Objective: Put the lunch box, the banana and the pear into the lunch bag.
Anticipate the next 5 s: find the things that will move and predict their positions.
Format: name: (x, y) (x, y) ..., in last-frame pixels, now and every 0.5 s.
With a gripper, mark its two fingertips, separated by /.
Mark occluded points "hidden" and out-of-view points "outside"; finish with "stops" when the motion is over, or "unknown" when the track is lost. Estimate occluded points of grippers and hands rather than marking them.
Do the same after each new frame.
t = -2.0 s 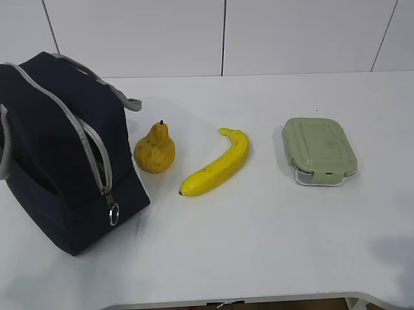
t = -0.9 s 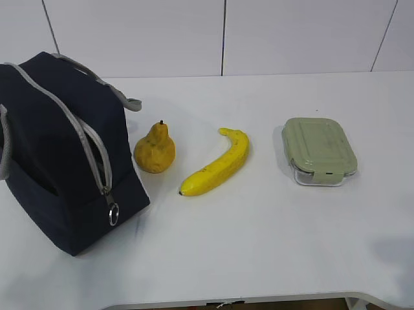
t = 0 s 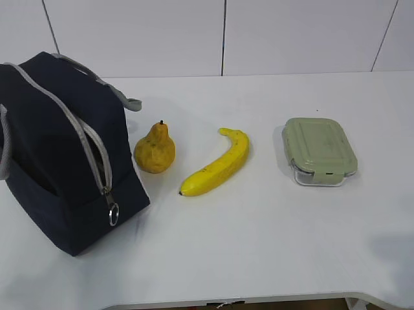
robot's right gripper: outside outside outside outside (373, 73)/(408, 78) (387, 83)/(409, 95) (353, 107)/(366, 121) (374, 103)/(382, 123) (370, 111)/(378, 131) (355, 119)/(363, 137) (340, 135)/(350, 154)

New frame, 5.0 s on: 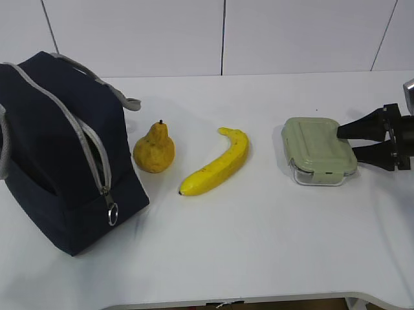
green-lidded lunch box: (320, 151) (320, 151) (316, 151) (313, 151) (312, 151) (312, 151) (312, 149) (315, 151) (314, 149) (316, 139) (320, 129)
robot's right gripper: (340, 135)/(350, 154) (334, 138)/(344, 156) (332, 140)/(341, 158) (327, 143)/(334, 158) (327, 144)/(334, 157) (328, 144)/(334, 157) (328, 143)/(334, 156) (330, 144)/(336, 157) (329, 141)/(336, 154) (331, 133)/(338, 146) (335, 120)/(343, 134)

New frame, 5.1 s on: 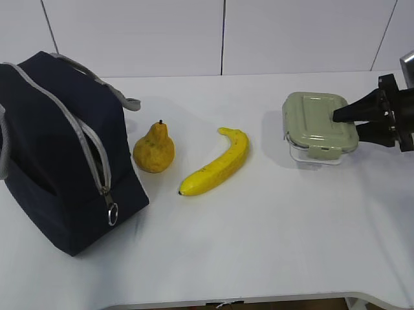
green-lidded lunch box: (320, 127) (323, 125) (323, 125) (323, 125) (323, 125) (323, 125) (324, 119) (324, 110) (301, 94) (278, 56) (227, 55)
navy lunch bag: (68, 152) (68, 152) (68, 152) (68, 152) (68, 152) (68, 152) (68, 154) (67, 157) (61, 160) stops
robot's left gripper: outside outside outside outside/(4, 77) outside/(18, 81) outside/(25, 91) (6, 110)/(15, 102) (11, 116)/(12, 116) (0, 105)/(0, 105) (1, 107)/(1, 107) (4, 103)/(5, 103)
robot's right gripper: (336, 118)/(344, 132) (339, 115)/(347, 129) (339, 116)/(347, 130) (339, 116)/(347, 130) (339, 116)/(347, 130) (339, 116)/(347, 130) (342, 107)/(349, 121) (344, 99)/(352, 114) (316, 80)/(326, 94) (294, 35)/(307, 51) (243, 36)/(259, 52)

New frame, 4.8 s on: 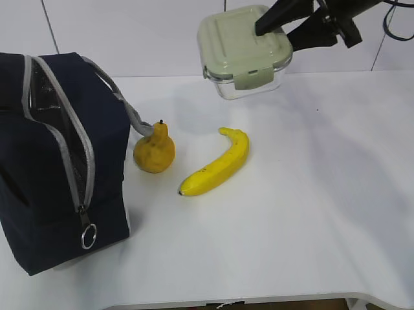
green-lidded lunch box: (245, 52) (190, 61) (139, 61) (105, 67) (94, 86) (81, 112) (73, 127) (68, 135) (66, 143) (66, 155) (66, 159)
navy lunch bag: (61, 162) (61, 161) (61, 161) (61, 161) (61, 162) (61, 162) (60, 162) (59, 162) (58, 162) (55, 163) (55, 167)
robot's left gripper: (4, 103)/(5, 103) (5, 101)/(5, 101) (10, 95)/(10, 95) (10, 94)/(11, 94) (11, 94)/(11, 93) (11, 93)/(11, 93) (11, 94)/(11, 93) (11, 94)/(11, 93) (12, 93)/(12, 93) (20, 88)/(21, 88) (23, 90)/(23, 90)
robot's right gripper: (260, 31)/(275, 47) (205, 37)/(223, 54) (159, 7)/(181, 25) (117, 47)/(142, 59) (115, 59)/(141, 67) (83, 98)/(109, 101) (69, 120)/(94, 121) (64, 118)/(90, 120) (64, 126)/(90, 128) (67, 150)/(91, 150) (61, 154)/(89, 153)

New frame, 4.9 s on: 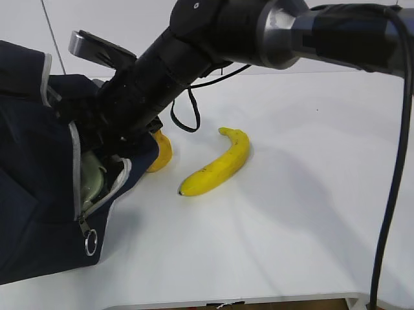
green-lidded lunch box: (65, 157) (69, 167) hidden hidden hidden hidden hidden hidden hidden hidden hidden
navy lunch bag: (54, 165) (55, 173) stops
robot's left gripper: (23, 90)/(23, 90) (23, 92)/(24, 92) (24, 90)/(24, 90) (22, 90)/(22, 90) (18, 101)/(18, 101) (19, 106)/(19, 106) (22, 102)/(22, 102) (23, 102)/(23, 102) (27, 105)/(27, 105) stops
robot's right gripper: (61, 153)/(89, 153) (61, 164)/(90, 162) (52, 136)/(84, 134) (93, 103)/(118, 91) (152, 65)/(175, 50) (227, 51)/(255, 37) (237, 78)/(270, 74) (229, 109)/(260, 113) (221, 124)/(261, 133) (218, 143)/(256, 153) (218, 151)/(253, 162)

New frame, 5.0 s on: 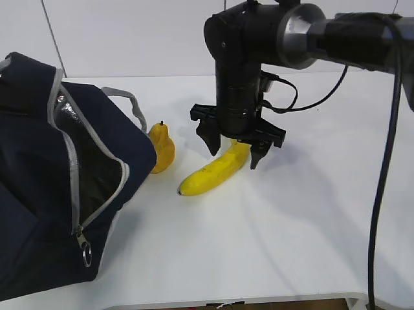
yellow banana: (221, 166) (221, 166) (221, 166) (221, 166) (221, 166) (220, 168) (219, 168) (221, 166) (232, 154) (221, 120) (199, 81)
robot's left gripper: (28, 106)/(28, 106) (28, 106)/(28, 105) (28, 106)/(28, 105) (28, 106)/(28, 106) (28, 106)/(28, 106) (28, 105)/(28, 105) (28, 105)/(28, 105) (28, 105)/(28, 105) (29, 103)/(30, 103) (33, 95)/(33, 95) (33, 94)/(33, 94)
robot's right gripper: (217, 152)/(253, 163) (211, 151)/(244, 164) (211, 150)/(243, 163) (215, 151)/(247, 162) (217, 151)/(247, 162) (224, 154)/(240, 159) (224, 154)/(240, 159) (226, 154)/(241, 160) (233, 136)/(249, 138) (232, 113)/(248, 111) (189, 69)/(206, 67)

